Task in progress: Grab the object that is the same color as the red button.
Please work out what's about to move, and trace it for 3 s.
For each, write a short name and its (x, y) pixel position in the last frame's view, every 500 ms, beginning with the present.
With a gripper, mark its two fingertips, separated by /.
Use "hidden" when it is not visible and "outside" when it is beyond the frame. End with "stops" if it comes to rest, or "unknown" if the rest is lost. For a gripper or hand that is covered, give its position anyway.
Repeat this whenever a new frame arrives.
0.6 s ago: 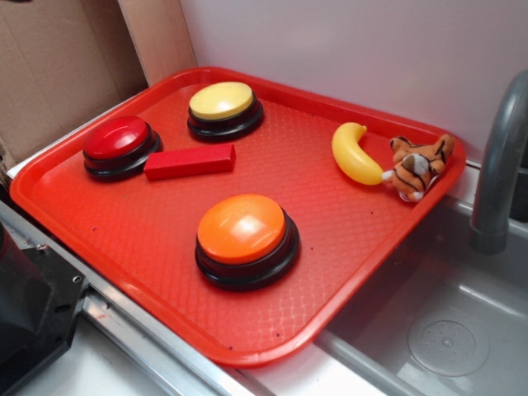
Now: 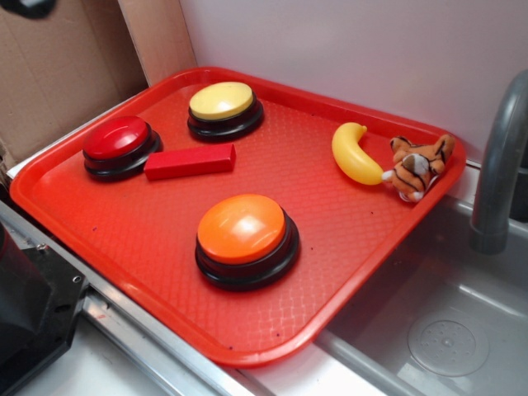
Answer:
red rectangular block: (191, 162) (191, 162) (191, 162) (191, 162) (192, 163) (181, 133) (170, 102)
robot's right gripper: (13, 5)/(49, 17) (111, 53)/(141, 79) (171, 104)/(189, 145) (187, 145)/(199, 182) (191, 153)/(201, 182) (193, 155)/(203, 180) (176, 120)/(200, 139)

